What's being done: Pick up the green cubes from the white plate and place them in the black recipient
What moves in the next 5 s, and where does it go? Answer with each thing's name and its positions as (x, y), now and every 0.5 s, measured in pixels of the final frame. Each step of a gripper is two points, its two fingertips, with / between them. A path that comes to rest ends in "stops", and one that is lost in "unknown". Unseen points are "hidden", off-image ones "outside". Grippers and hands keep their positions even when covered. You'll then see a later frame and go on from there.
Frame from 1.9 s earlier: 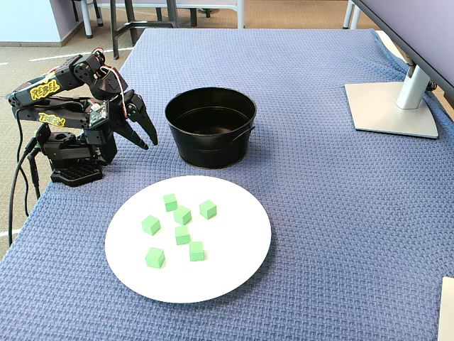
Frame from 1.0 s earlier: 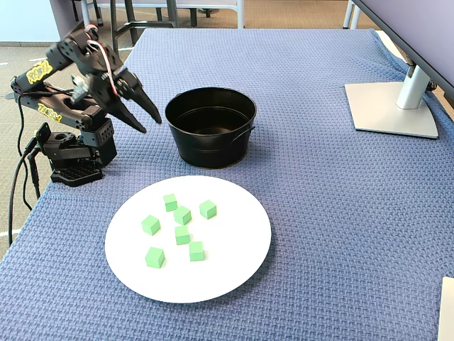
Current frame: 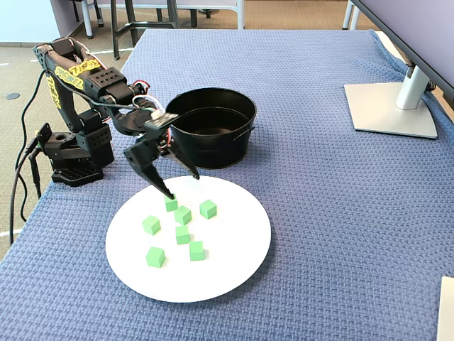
green cube: (170, 202) (170, 202) (170, 202) (170, 202) (168, 203) (165, 204) (162, 204) (164, 177) (176, 102) (207, 100) hidden
gripper: (178, 201)/(195, 189) (169, 202)/(186, 191) (163, 204)/(183, 195) (162, 207)/(182, 200) (157, 213)/(175, 207) (162, 216)/(172, 212) (160, 212)/(167, 210) (164, 191)/(166, 190) (178, 99)/(180, 98) (208, 105)/(214, 102) (205, 109)/(223, 100)

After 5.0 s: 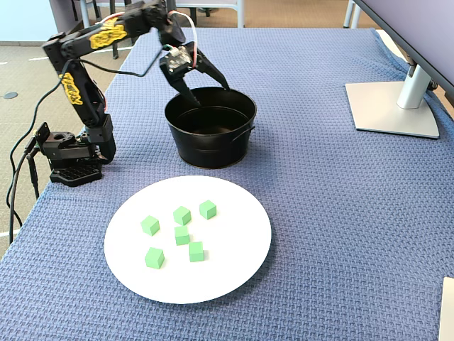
green cube: (150, 225) (150, 225) (150, 225) (150, 225) (150, 225) (149, 227) (161, 195) (188, 139) (211, 118) (233, 131) (233, 131)
gripper: (205, 109)/(223, 100) (167, 185)/(185, 174) (144, 209)/(162, 198) (145, 229)/(162, 218) (144, 235)/(162, 222) (144, 235)/(147, 234) (156, 210)/(159, 209) (185, 130)/(187, 128) (207, 108)/(214, 104) (200, 122)/(217, 111) (181, 191)/(198, 182)

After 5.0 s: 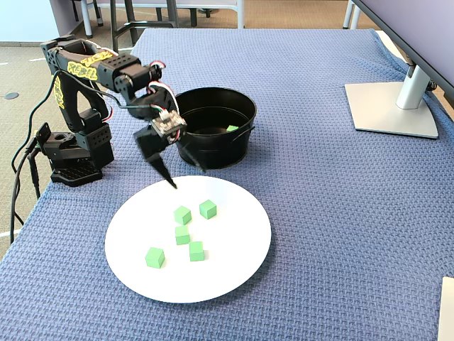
green cube: (182, 215) (182, 215) (182, 215) (182, 215) (182, 216) (181, 217) (190, 184) (201, 144) (213, 104) hidden hidden
gripper: (181, 191)/(198, 182) (164, 211)/(177, 201) (168, 217)/(180, 208) (175, 221)/(186, 212) (180, 225)/(189, 217) (183, 225)/(185, 223) (186, 204)/(188, 202) (197, 128)/(199, 126) (216, 98)/(218, 97) (215, 105)/(233, 94) (214, 165)/(219, 162)

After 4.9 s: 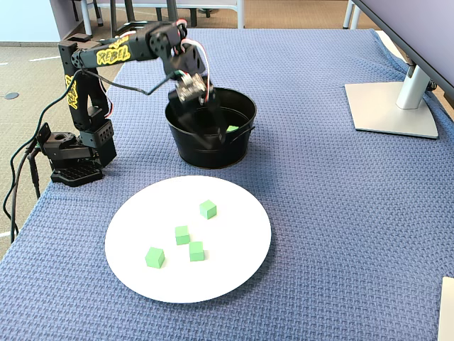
green cube: (208, 209) (208, 209) (208, 209) (208, 209) (206, 210) (202, 184) (200, 125) (212, 115) (221, 126) stops
gripper: (215, 149)/(216, 149) (202, 204)/(221, 192) (199, 211)/(214, 200) (200, 218)/(216, 206) (204, 221)/(211, 216) (203, 214)/(205, 213) (194, 123)/(196, 122) (206, 102)/(215, 95) (212, 116)/(234, 100) (189, 201)/(217, 198) (186, 215)/(212, 215)

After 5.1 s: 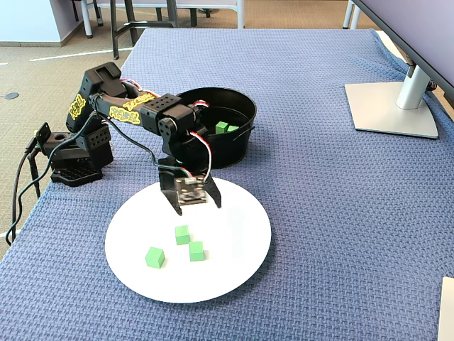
green cube: (182, 235) (182, 235) (182, 235) (182, 235) (179, 236) (190, 203) (204, 161) (219, 119) hidden hidden hidden
gripper: (185, 217)/(212, 214) (181, 228)/(205, 220) (172, 238)/(197, 234) (172, 244)/(196, 240) (174, 244)/(177, 244) (170, 233)/(172, 233) (187, 160)/(189, 159) (220, 114)/(222, 114) (219, 104)/(241, 93) (177, 209)/(199, 212) (149, 223)/(169, 230)

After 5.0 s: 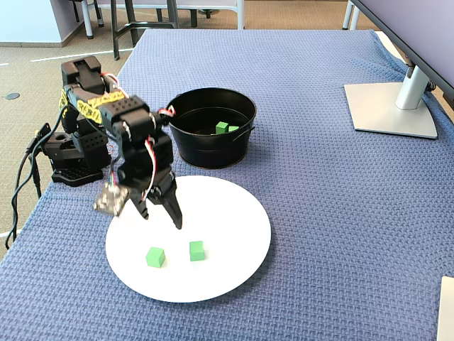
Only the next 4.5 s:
green cube: (155, 257) (155, 257) (155, 257) (155, 257) (155, 257) (153, 258) (148, 252) (155, 188) (201, 103) hidden
gripper: (149, 223)/(169, 230) (139, 252)/(160, 255) (142, 262)/(160, 265) (141, 267)/(156, 270) (142, 267)/(159, 269) (146, 264)/(160, 266) (148, 264)/(150, 264) (155, 197)/(157, 197) (201, 110)/(203, 109) (209, 105)/(233, 91)

